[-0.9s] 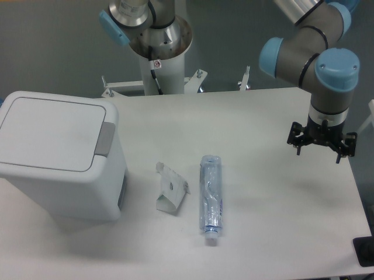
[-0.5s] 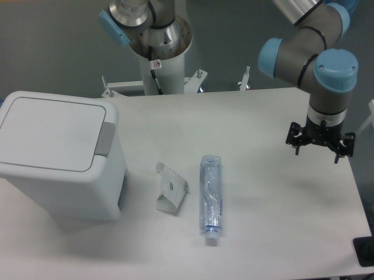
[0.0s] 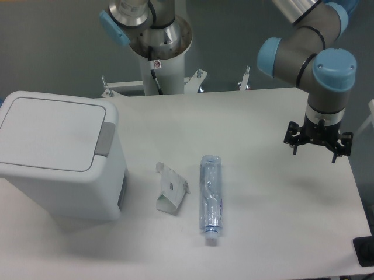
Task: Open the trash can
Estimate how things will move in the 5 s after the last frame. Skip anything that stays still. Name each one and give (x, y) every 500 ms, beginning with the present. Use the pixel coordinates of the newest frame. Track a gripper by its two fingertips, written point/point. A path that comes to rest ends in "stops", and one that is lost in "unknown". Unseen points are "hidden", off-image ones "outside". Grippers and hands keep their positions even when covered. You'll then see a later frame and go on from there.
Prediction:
gripper: (344, 161)/(307, 154) (341, 155)/(303, 150) (316, 147)/(277, 147) (282, 140)/(240, 141) (219, 136)/(175, 131) (185, 137)/(140, 130) (168, 135)/(123, 127) (170, 154)/(127, 146) (166, 155)/(124, 147) (163, 155)/(121, 148) (162, 155)/(121, 148)

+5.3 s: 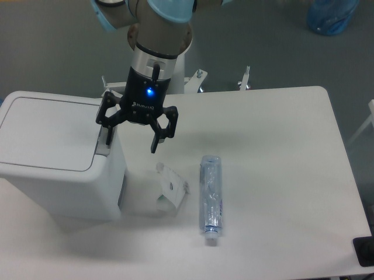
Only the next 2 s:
white trash can lid: (50, 134) (36, 127) (8, 110) (7, 114) (6, 117)
gripper: (162, 155)/(121, 148) (162, 155)/(121, 148) (163, 157)/(121, 149) (174, 146)/(130, 139) (289, 141)/(244, 139)

